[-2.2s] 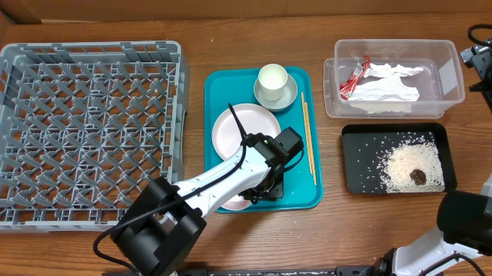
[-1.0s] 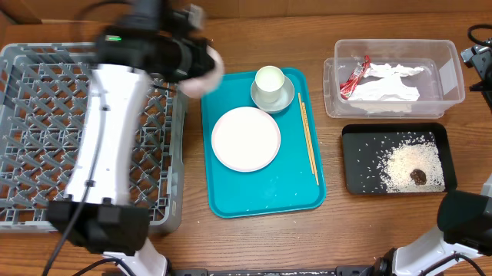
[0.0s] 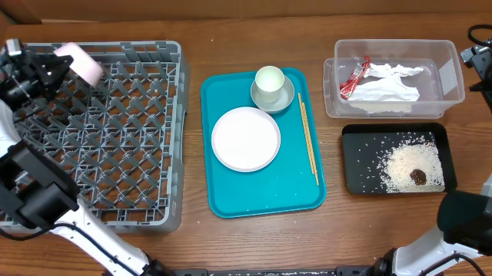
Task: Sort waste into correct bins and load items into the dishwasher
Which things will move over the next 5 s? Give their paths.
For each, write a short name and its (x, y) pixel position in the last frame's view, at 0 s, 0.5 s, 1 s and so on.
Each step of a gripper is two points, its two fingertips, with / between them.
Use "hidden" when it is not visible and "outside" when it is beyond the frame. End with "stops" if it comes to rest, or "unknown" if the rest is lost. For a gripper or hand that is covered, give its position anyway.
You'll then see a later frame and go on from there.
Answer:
small pink bowl: (79, 64) (80, 65) (74, 79) (67, 93) (61, 107) (65, 107) (66, 109) (67, 112) stops
robot's left gripper: (74, 58)/(74, 58) (73, 60)/(73, 60) (56, 75)/(56, 75) (60, 84)/(59, 81) (38, 122)/(34, 111) (51, 91)/(51, 91) (73, 97)/(73, 97) (56, 117)/(56, 117) (143, 68)/(172, 53) (264, 154)/(286, 160) (280, 153)/(285, 155)

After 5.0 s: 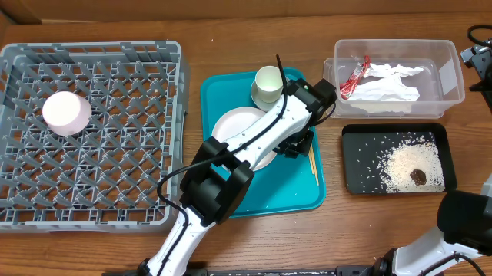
pale pink plate: (246, 139) (244, 149) (261, 123) (171, 52) (161, 66) (161, 64) (168, 71) (141, 98) stops
robot's left gripper: (280, 153)/(285, 155) (275, 163)/(276, 163) (292, 132)/(292, 132) (189, 52)/(189, 52) (163, 59)/(163, 59) (166, 66)/(166, 66) (172, 75)/(172, 75) (140, 76)/(150, 69) (220, 70)/(241, 78) (295, 118)/(322, 131) (255, 61)/(284, 71)

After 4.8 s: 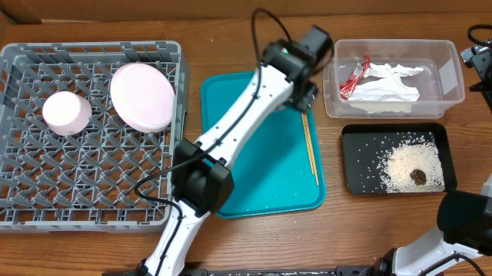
white cup: hidden (270, 83) (270, 83) (270, 83) (270, 83) (252, 68) (159, 40) (61, 78) (80, 94) (101, 91) (136, 66)
robot's left gripper: (272, 90)/(300, 101) (266, 61)/(293, 73) (277, 81)/(293, 88) (279, 87)/(287, 91) (283, 90)/(283, 90) (276, 60)/(276, 60) (150, 31)/(150, 31) (58, 68)/(58, 68) (82, 85)/(82, 85) (115, 82)/(115, 82) (152, 60)/(152, 59)

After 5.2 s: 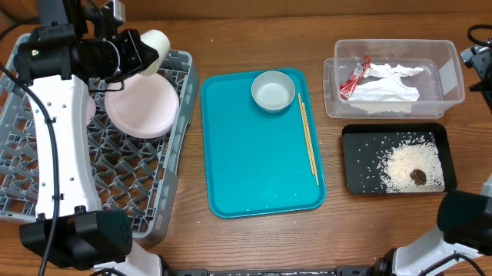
white cup: (151, 52) (87, 74) (41, 99) (43, 113) (52, 126) (54, 133) (55, 144) (61, 151) stops
robot's left gripper: (156, 56)/(156, 55) (93, 73)/(93, 73) (34, 102)/(34, 101) (35, 116)/(35, 116) (49, 135)/(49, 135) (50, 139)/(50, 139) (51, 167)/(42, 157) (17, 144)/(17, 144) (48, 133)/(48, 133) (46, 144)/(46, 144) (31, 123)/(31, 123)

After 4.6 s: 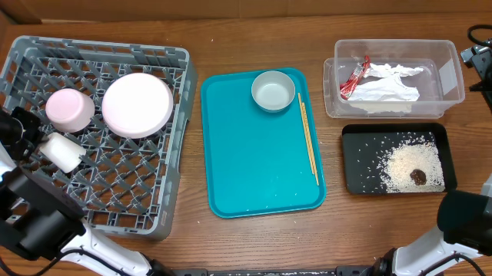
white cup: (62, 152) (62, 152) (62, 153) (63, 154) (64, 156) (64, 157) (64, 156) (66, 159) stops
robot's left gripper: (49, 139)/(49, 139) (28, 125)/(28, 125) (42, 137)/(42, 137) (47, 142)/(47, 142) (64, 141)/(64, 141) (36, 132)/(36, 132) (45, 145)/(45, 144) (60, 151)/(60, 151) (59, 108)/(59, 107) (213, 77)/(245, 69) (269, 82)/(295, 99)

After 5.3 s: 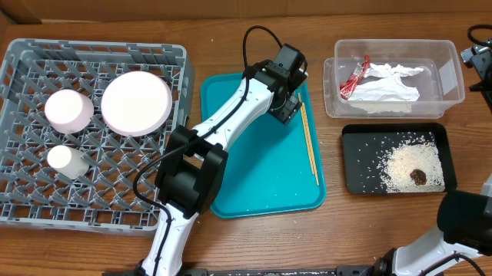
grey bowl: (270, 94) (261, 108) (258, 112) (149, 48) (12, 119) (14, 127) (18, 143) (18, 144) (17, 142) (17, 140) (19, 138)
robot's left gripper: (268, 98)/(289, 113) (275, 124)/(278, 126) (276, 118)/(276, 118) (165, 35)/(165, 35) (15, 91)/(15, 91) outside (5, 138)/(5, 138) (1, 135)/(1, 135) (5, 138)/(5, 138) outside (8, 132)/(8, 132)

